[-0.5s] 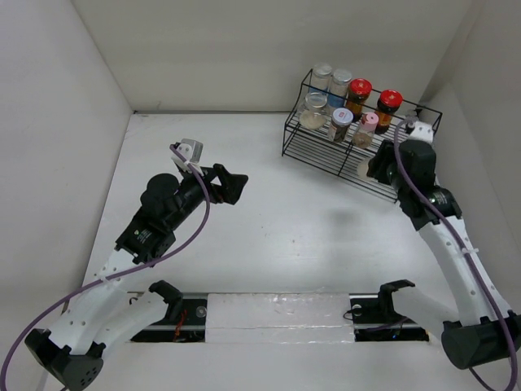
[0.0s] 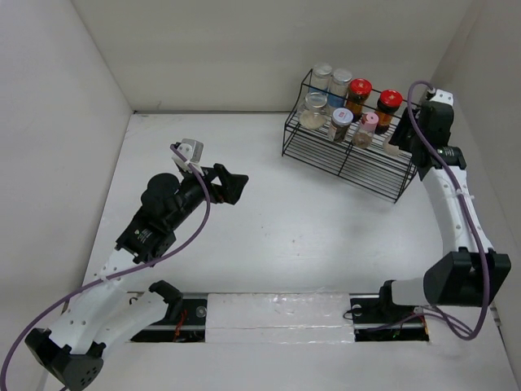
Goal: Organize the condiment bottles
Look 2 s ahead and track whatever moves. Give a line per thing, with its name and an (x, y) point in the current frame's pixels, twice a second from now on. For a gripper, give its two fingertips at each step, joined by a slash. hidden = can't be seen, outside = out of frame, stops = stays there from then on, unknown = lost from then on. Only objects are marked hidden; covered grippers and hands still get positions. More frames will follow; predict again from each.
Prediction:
robot's left gripper: (219, 169)/(247, 176) (219, 169)/(247, 176) (219, 169)/(247, 175) (213, 168)/(243, 173) (207, 167)/(237, 169)
robot's right gripper: (396, 134)/(411, 139) (389, 139)/(407, 144) (388, 129)/(413, 137) (350, 138)/(379, 134) (305, 212)/(326, 203)

